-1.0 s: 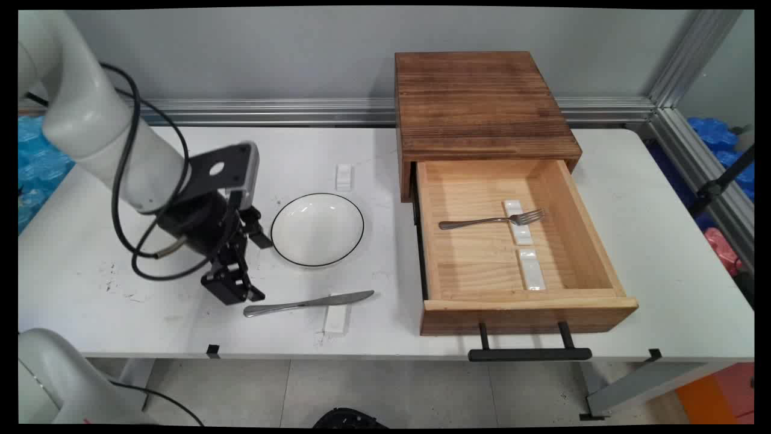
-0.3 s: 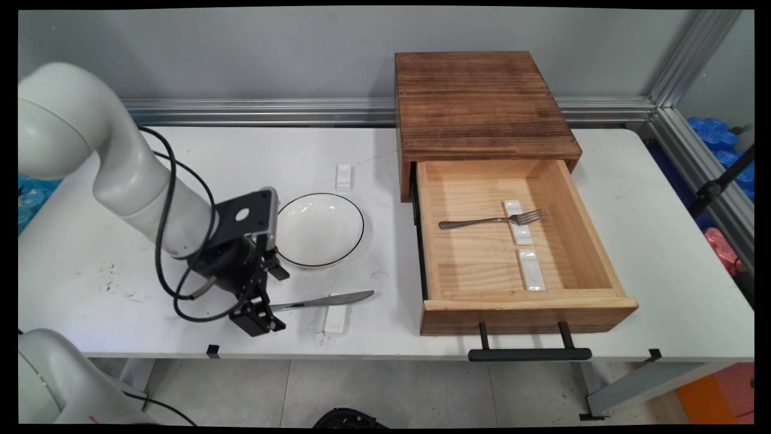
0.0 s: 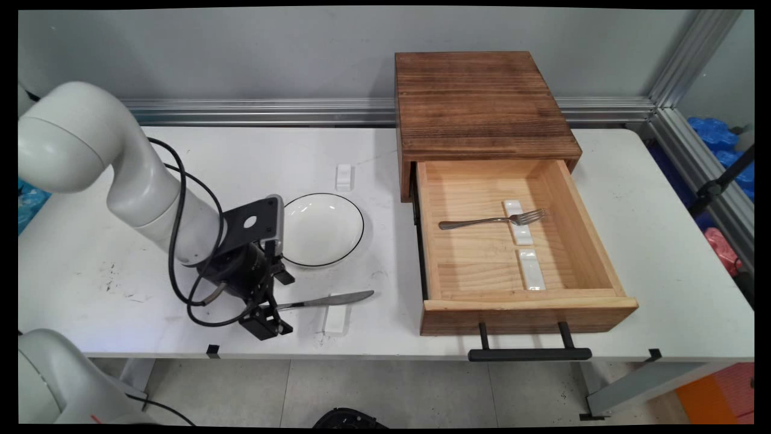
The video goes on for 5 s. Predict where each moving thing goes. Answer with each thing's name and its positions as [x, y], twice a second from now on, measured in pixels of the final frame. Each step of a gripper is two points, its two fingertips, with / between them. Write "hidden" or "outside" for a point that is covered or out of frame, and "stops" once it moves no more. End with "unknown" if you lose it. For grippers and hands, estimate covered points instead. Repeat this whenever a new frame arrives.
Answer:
silver table knife: [308, 303] [308, 303] [308, 303] [306, 297] [302, 277] [315, 247] [372, 217] [442, 202] [484, 208] [494, 227] [503, 246]
robot gripper: [290, 330]/[293, 281] [297, 329]/[298, 283] [305, 313]/[306, 295] [303, 303]/[303, 293] [299, 285]/[300, 275] [312, 254]/[312, 244] [367, 225]/[366, 213] [436, 211]/[433, 199] [476, 216]/[474, 205] [487, 235]/[485, 224] [497, 254]/[495, 243]

